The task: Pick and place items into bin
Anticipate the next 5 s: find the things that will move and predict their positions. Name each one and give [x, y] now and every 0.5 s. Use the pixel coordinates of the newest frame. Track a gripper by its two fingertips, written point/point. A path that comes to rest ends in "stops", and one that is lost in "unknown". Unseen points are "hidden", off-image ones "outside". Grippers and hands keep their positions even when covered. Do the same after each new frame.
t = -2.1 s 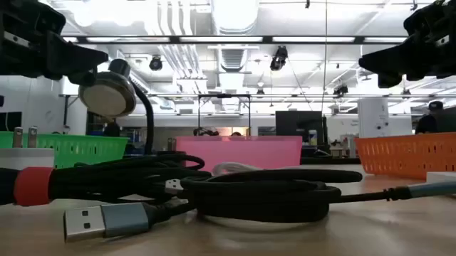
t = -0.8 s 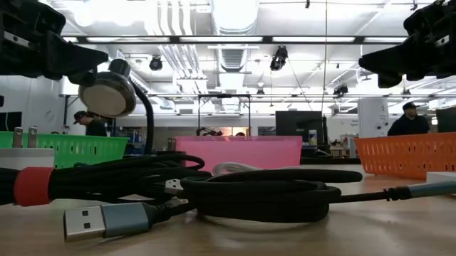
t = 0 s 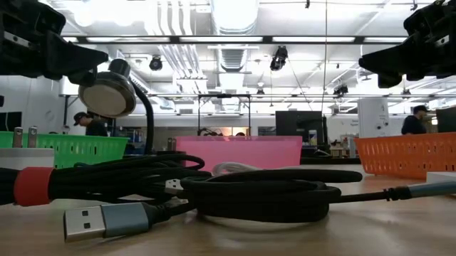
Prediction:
robot's left gripper: [103, 61]/[103, 61] [103, 61]/[103, 61] [103, 61]/[103, 61] [103, 61]/[103, 61] [103, 61]/[103, 61] [103, 61]/[103, 61] [103, 61]/[103, 61] [103, 61]/[103, 61] [105, 42]/[105, 42] [103, 14]/[103, 14] [119, 27]/[116, 26]
robot's right gripper: [360, 60]/[358, 62] [360, 60]/[358, 62] [360, 60]/[358, 62] [360, 60]/[358, 62] [360, 60]/[358, 62] [360, 60]/[358, 62] [360, 60]/[358, 62] [360, 60]/[358, 62] [361, 44]/[358, 47] [366, 15]/[363, 17] [352, 15]/[349, 19]

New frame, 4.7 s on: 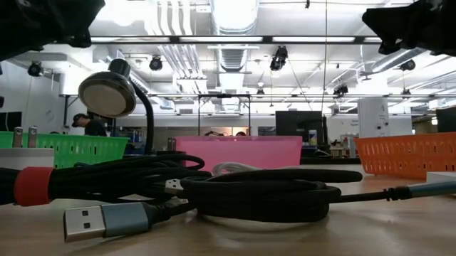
robot's left gripper: [106, 7]/[106, 7] [121, 19]/[115, 16] stops
robot's right gripper: [363, 13]/[361, 15] [339, 9]/[335, 17] [309, 6]/[303, 18] [285, 23]/[281, 37] [264, 76]/[261, 84] [251, 121]/[250, 124] [247, 126]/[247, 134] [266, 151]/[263, 154] [269, 170]/[266, 170] [272, 188]/[269, 185] [274, 188]/[270, 185]

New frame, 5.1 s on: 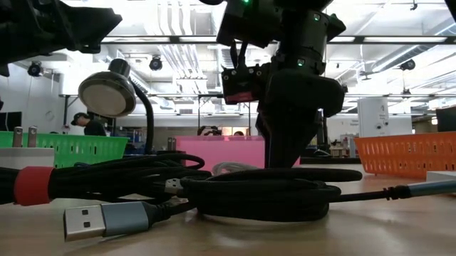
white bundled cable: [258, 174] [258, 173] [254, 151] [239, 105] [244, 111] [249, 122] [253, 128] [256, 129] [256, 129] [256, 129] hidden
robot's right gripper: [274, 188]/[270, 186] [273, 187]/[272, 186] [260, 156]/[260, 155] [244, 111]/[244, 110] [248, 116]/[249, 116] [252, 128]/[253, 127] [255, 131]/[255, 131] [259, 132]/[259, 132] stops

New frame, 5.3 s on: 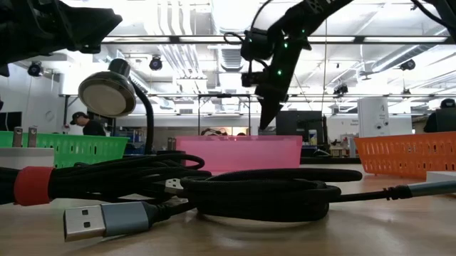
robot's right gripper: [260, 127]/[261, 126] [246, 113]/[247, 113] [245, 102]/[245, 104] [245, 87]/[249, 93] [217, 21]/[223, 40] [250, 4]/[251, 30] [270, 50]/[271, 80] [241, 123]/[245, 136] [235, 119]/[239, 132] [251, 141]/[254, 148] [243, 196]/[249, 192]

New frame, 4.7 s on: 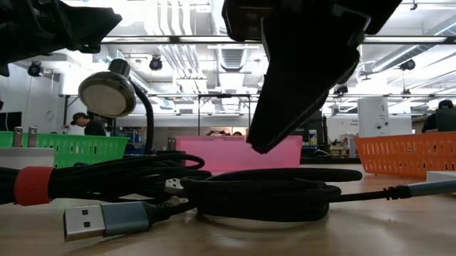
coiled black USB cable: [261, 197] [261, 197] [261, 197] [274, 200] [284, 200] [274, 172] [266, 147] [246, 129] [230, 90] [231, 85] [241, 105]
robot's right gripper: [250, 144]/[254, 151] [240, 195]/[246, 191] [258, 196]/[259, 193] [267, 199]/[267, 197] [271, 200]/[270, 199] [266, 188]/[267, 188] [256, 153]/[257, 154] [232, 140]/[233, 141] [224, 85]/[224, 86] [226, 88]/[226, 88] [242, 107]/[242, 107]

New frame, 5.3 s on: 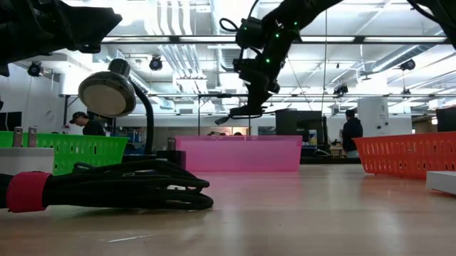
coiled black USB cable: [247, 113] [247, 120] [248, 129] [249, 134] hidden hidden hidden hidden hidden hidden hidden
robot's left gripper: [122, 21]/[117, 18] [122, 21]/[117, 18] [123, 21]/[117, 18] [123, 22]/[117, 19] [123, 22]/[117, 19] [123, 22]/[117, 19] [123, 22]/[117, 19] [123, 23]/[117, 20] [123, 23]/[117, 20] [125, 26]/[119, 23] [131, 9]/[126, 5]
robot's right gripper: [247, 112]/[248, 113] [247, 124]/[247, 124] [246, 134]/[246, 134] [245, 146]/[245, 146] [247, 147]/[248, 147] [246, 147]/[248, 147] [235, 134]/[238, 134] [218, 73]/[219, 74] [255, 45]/[254, 47] [272, 42]/[272, 43] [273, 54]/[274, 54]

